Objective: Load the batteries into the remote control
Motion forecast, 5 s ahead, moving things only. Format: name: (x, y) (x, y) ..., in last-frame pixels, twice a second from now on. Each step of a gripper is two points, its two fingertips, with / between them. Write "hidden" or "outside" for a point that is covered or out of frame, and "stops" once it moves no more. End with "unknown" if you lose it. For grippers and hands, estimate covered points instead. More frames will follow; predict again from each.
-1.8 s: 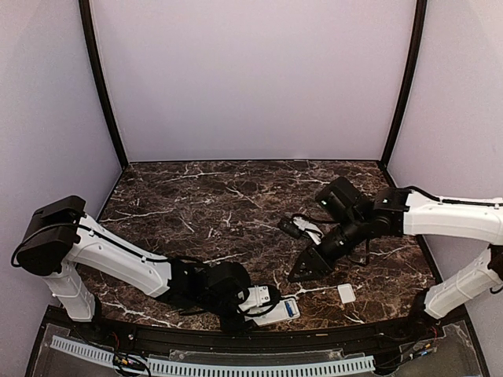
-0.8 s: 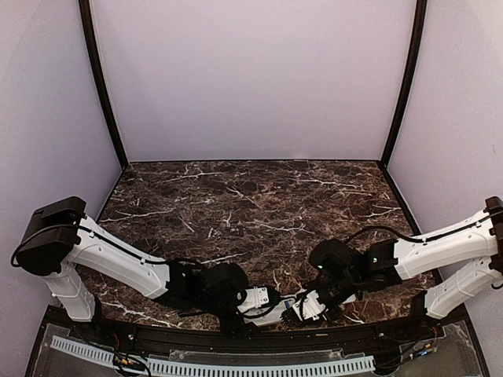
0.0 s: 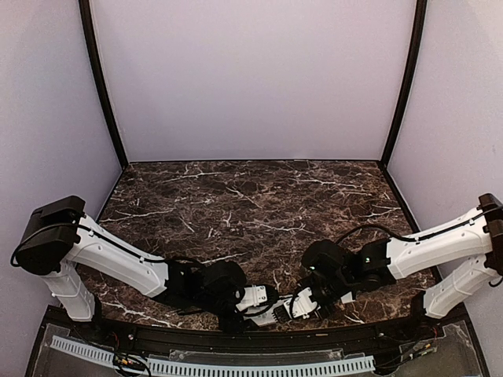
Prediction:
robot's left gripper: (253, 308)/(256, 329) (253, 307)/(256, 330) (236, 299)/(242, 324) (229, 291)/(239, 317) (227, 293)/(236, 318) (227, 292)/(236, 317) (230, 298)/(237, 324) (240, 305)/(246, 339) (248, 306)/(255, 337) (249, 308)/(256, 334) (248, 305)/(256, 334)
robot's right gripper: (292, 315)/(289, 309) (281, 249)/(284, 246) (292, 298)/(300, 296) (287, 307)/(293, 305) (289, 310)/(294, 308) (290, 308)/(292, 308) (290, 294)/(292, 294) (295, 308)/(297, 307) (291, 307)/(292, 307) stops

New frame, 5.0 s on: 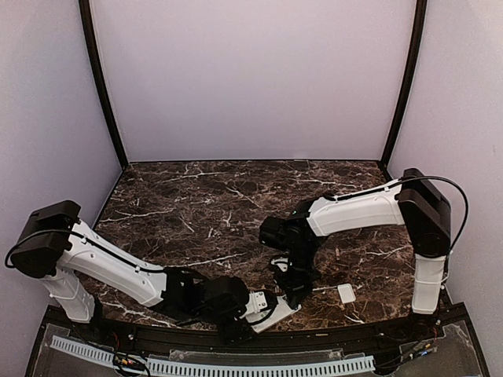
robot's left gripper: (247, 304)/(256, 333) (252, 298)/(262, 329) (256, 301)/(264, 325) (258, 307)/(263, 326) stops
robot's right gripper: (292, 306)/(293, 305) (292, 304)/(293, 303) (294, 304)/(296, 304) (296, 313)/(298, 312) (294, 314)/(296, 314) (295, 310)/(297, 310) (294, 309)/(296, 308) (293, 308)/(295, 307) (287, 302)/(294, 302) (286, 291)/(294, 289) (287, 229)/(294, 217)

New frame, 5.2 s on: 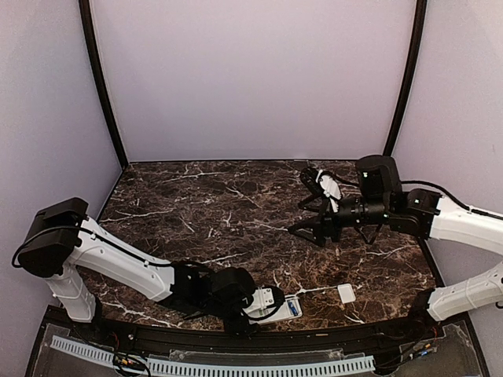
robot's left gripper: (256, 304)/(261, 330) (245, 302)/(250, 330) (248, 303)/(253, 328) (251, 305)/(254, 329) stops
robot's right gripper: (289, 231)/(298, 206) (301, 274)/(297, 239) (306, 319)/(299, 307) (298, 318)/(294, 309) (298, 321)/(294, 315) (297, 317)/(294, 312) (297, 317)/(294, 312) (296, 316)/(294, 312) stops

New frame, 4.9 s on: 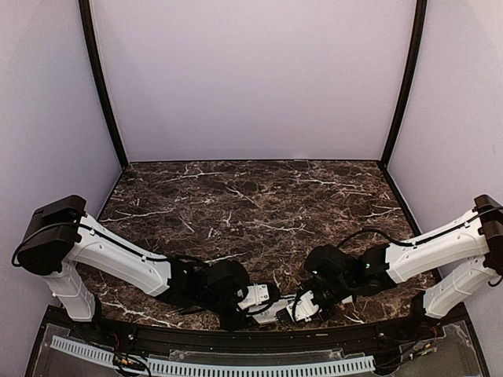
robot's right gripper: (293, 317)/(290, 311) (295, 316)/(291, 310) (284, 283)/(284, 270) (297, 281)/(305, 280) (286, 303)/(294, 303) (292, 310)/(297, 310) (293, 310)/(295, 309) (295, 304)/(297, 304) (298, 311)/(300, 311) (294, 314)/(295, 313) (293, 309)/(295, 309)

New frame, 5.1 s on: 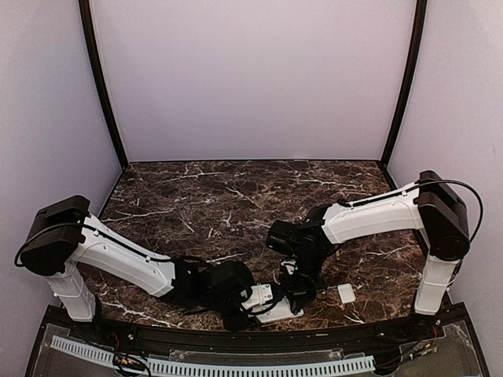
white remote control: (275, 310) (275, 310) (275, 310) (276, 310) (278, 308) (281, 308) (285, 310) stops
robot's right gripper: (293, 309)/(295, 309) (293, 306)/(295, 306) (293, 306)/(295, 306) (290, 305)/(297, 305) (289, 303)/(301, 301) (292, 301)/(303, 300) (297, 300)/(305, 299) (304, 308)/(310, 307) (304, 309)/(308, 309) stops

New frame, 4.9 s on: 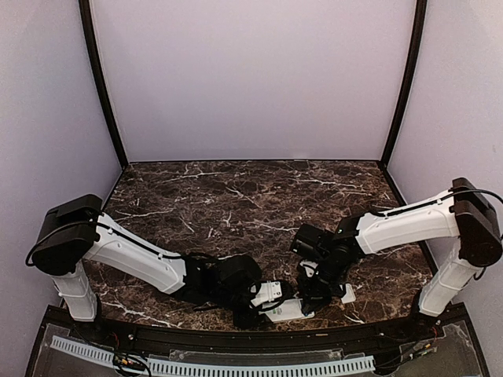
robot's left gripper: (266, 308)/(269, 326) (266, 308)/(269, 326) (266, 308)/(269, 326) (266, 308)/(269, 326) (269, 303)/(272, 325) (292, 296)/(294, 323) (301, 294)/(305, 318) (303, 299)/(306, 314) stops

